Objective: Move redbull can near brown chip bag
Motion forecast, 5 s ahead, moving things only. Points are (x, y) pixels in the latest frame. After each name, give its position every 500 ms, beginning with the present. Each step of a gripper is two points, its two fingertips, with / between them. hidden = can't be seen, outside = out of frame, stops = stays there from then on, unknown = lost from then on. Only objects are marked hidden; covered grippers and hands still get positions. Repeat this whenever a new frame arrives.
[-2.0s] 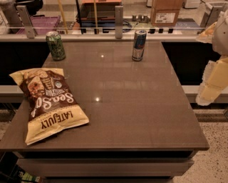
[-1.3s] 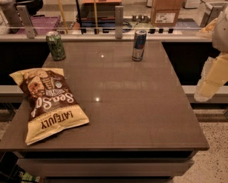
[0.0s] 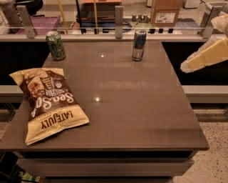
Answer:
robot gripper with yellow fingers: (183, 68)/(212, 21) (182, 64)/(213, 19) (181, 61)/(215, 16) (161, 52)/(201, 19) (144, 44)/(186, 20) (136, 45)/(178, 24) (132, 46)/(173, 28) (134, 46)/(173, 30) (135, 47)/(171, 31) (131, 46)/(165, 30) (130, 45)/(159, 30)

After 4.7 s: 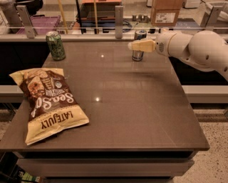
blue and silver Red Bull can: (139, 45) (139, 45) (139, 45) (138, 46) (136, 46) (135, 46) (135, 44) (135, 43) (133, 41) (127, 42) (120, 46)
robot gripper with yellow fingers: (130, 46)/(163, 29) (130, 44)/(157, 31) (130, 43)/(152, 33) (131, 41)/(146, 35) (131, 40)/(142, 36) (130, 40)/(140, 36) (130, 38)/(140, 34) (129, 37)/(139, 32) (128, 35)/(138, 29) (121, 37)/(131, 30) (114, 41)/(123, 33)

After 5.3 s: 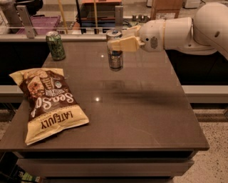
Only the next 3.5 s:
blue and silver Red Bull can: (115, 50) (108, 59) (101, 68) (93, 75) (87, 83) (87, 86) stops
robot gripper with yellow fingers: (109, 45)/(117, 37) (102, 54)/(109, 45) (95, 64)/(102, 54) (87, 73)/(94, 62) (80, 81)/(87, 71) (79, 85)/(87, 74) stops

